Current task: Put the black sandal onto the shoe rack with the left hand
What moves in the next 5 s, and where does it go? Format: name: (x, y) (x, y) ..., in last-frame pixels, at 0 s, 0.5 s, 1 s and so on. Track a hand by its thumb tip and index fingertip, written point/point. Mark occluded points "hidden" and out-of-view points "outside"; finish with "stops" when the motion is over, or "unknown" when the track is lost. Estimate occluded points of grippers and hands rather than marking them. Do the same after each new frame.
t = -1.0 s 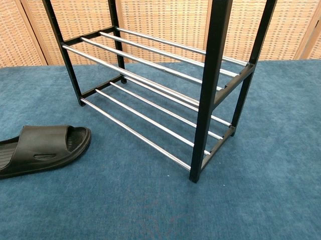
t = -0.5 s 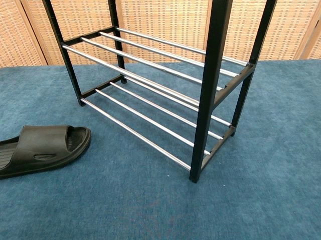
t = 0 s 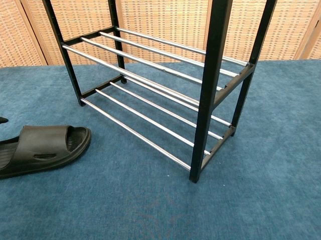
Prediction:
black sandal: (31, 152) (31, 152) (33, 149) (22, 137) (6, 108) (11, 59) (42, 34) (81, 32) (95, 34) (97, 31) (98, 32)
black five-fingered robot hand: (0, 175)/(8, 120) (17, 177)/(25, 127) (26, 166)/(31, 129) (16, 154)/(18, 120) outside outside (30, 51)/(33, 17) (82, 45)/(84, 17) (100, 46)/(100, 19) (103, 43)/(103, 16) (102, 46)/(104, 17)

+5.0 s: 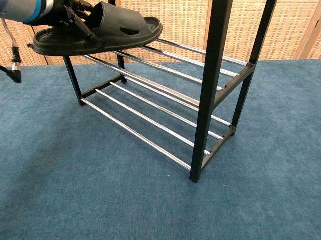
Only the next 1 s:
black sandal: (98, 32) (99, 46) (98, 44)
black five-fingered robot hand: (102, 46)/(104, 17) (97, 53)/(94, 15) (69, 55)/(75, 10)

